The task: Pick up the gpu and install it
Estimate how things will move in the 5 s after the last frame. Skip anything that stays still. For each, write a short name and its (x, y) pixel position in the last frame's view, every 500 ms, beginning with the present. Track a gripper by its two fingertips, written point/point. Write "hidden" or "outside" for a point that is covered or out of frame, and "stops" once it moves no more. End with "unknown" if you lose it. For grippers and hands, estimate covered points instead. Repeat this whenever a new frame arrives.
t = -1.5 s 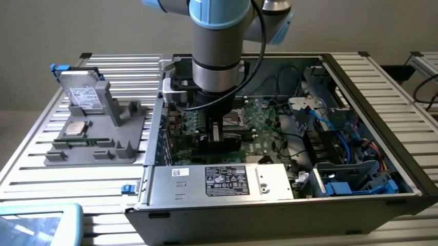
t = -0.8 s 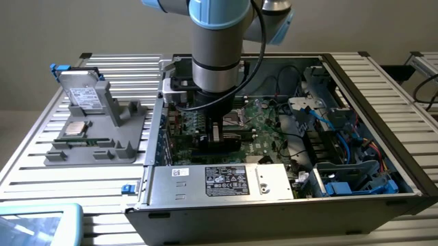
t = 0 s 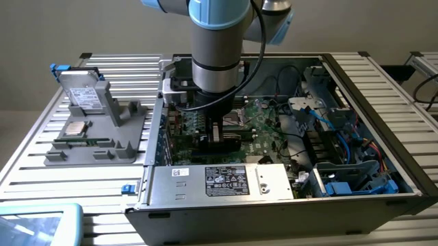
gripper: (210, 142)/(210, 148) (210, 142)/(210, 148) (209, 142)/(210, 148) (209, 142)/(209, 148) (209, 142)/(209, 148) (209, 142)/(209, 148) (209, 142)/(209, 148) (208, 141)/(209, 149) (208, 139)/(209, 150) (208, 136)/(209, 148) (208, 130)/(209, 142)

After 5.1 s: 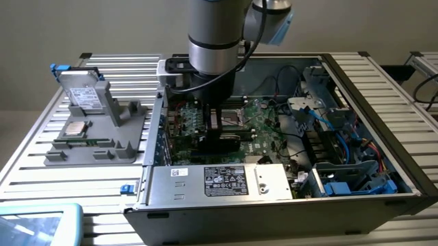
gripper: (208, 129)/(209, 140) (208, 122)/(210, 134) (208, 121)/(210, 132) (208, 121)/(210, 132) (208, 121)/(210, 132) (209, 125)/(209, 128) (209, 126)/(209, 127) (207, 127)/(207, 127) (204, 127)/(204, 128) (203, 129)/(203, 129) (202, 131)/(202, 132)

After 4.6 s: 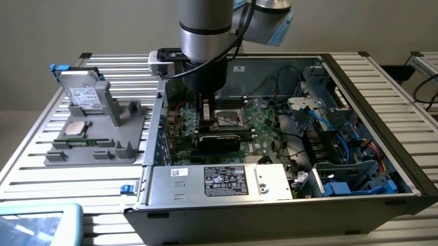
gripper: (203, 129)/(203, 130) (201, 132)/(201, 132) (199, 133)/(199, 133) (199, 133)/(199, 134) (199, 135)/(199, 135) (199, 134)/(199, 134) (199, 130)/(199, 130) (203, 130)/(203, 130) (207, 130)/(207, 130) (212, 130)/(212, 130) (213, 132)/(213, 133)

